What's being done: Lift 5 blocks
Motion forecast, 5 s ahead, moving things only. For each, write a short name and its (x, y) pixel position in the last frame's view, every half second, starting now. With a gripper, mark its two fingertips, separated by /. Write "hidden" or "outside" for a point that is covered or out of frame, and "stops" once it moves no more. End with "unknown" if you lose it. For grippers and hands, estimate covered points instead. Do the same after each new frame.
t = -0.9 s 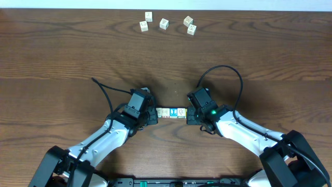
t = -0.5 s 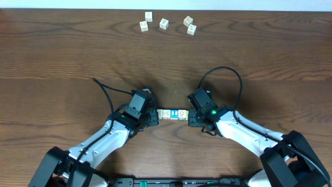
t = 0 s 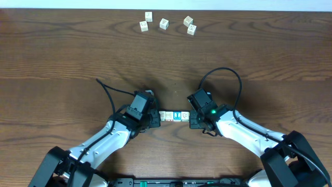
robot's left gripper: (157, 117)/(158, 117) (158, 118)/(159, 118) (155, 117)/(157, 117) (150, 118)/(152, 118) (148, 117)/(149, 117) (119, 97)/(124, 96) (111, 94)/(120, 92) (90, 90)/(108, 87) (75, 96)/(99, 91) (75, 96)/(99, 91) (72, 96)/(97, 91)
robot's right gripper: (197, 120)/(197, 120) (198, 121)/(198, 121) (196, 121)/(196, 121) (193, 123)/(193, 123) (192, 123)/(192, 123) (195, 124)/(195, 124) (210, 106)/(222, 109) (218, 38)/(243, 41) (225, 33)/(253, 35) (225, 43)/(252, 44) (225, 68)/(251, 68)

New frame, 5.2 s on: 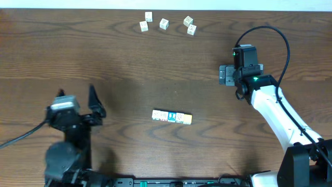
robot's left gripper: (63, 89)/(91, 84) (63, 102)/(89, 98) (77, 111)/(99, 108) stops
robot's right gripper: (225, 70)/(251, 70) (225, 70)/(251, 70) (225, 70)/(251, 70) (225, 70)/(251, 70) (226, 72)/(252, 72) (248, 65)/(284, 65) (261, 97)/(293, 99) (248, 104)/(274, 108) stops

